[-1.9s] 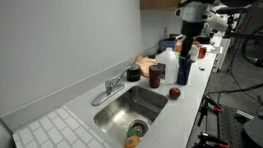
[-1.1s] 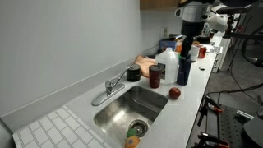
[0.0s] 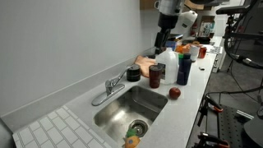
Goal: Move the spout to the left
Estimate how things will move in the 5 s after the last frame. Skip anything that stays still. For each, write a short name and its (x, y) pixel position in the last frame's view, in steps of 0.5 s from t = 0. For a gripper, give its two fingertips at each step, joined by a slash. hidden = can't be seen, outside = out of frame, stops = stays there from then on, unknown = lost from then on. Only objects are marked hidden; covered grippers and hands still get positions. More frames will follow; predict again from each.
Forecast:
chrome faucet spout: (122, 74) (122, 74) (122, 74) (122, 74) (122, 74) (122, 74) (122, 74) (123, 74) (124, 74) (126, 76) (127, 78)
gripper: (163, 46)/(157, 53) (143, 51)/(136, 58) (131, 54)/(125, 60) (132, 54)/(125, 60) (131, 56)/(123, 62) (126, 61)/(119, 67) (126, 65)/(119, 71) (127, 67)/(120, 73) (131, 67)/(123, 73) (135, 69)/(127, 74) (137, 71)/(130, 76)

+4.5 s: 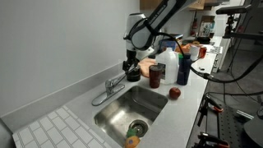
chrome faucet spout: (126, 76) (127, 77) (127, 81) (125, 83) (123, 86) stops
gripper: (135, 68)/(127, 74) (137, 71)/(129, 76) (137, 77)/(131, 83) (130, 86)/(125, 94) (128, 88)/(124, 96) (130, 82)/(126, 91) (130, 72)/(125, 80) (129, 57)/(123, 63) (129, 49)/(122, 55) stops

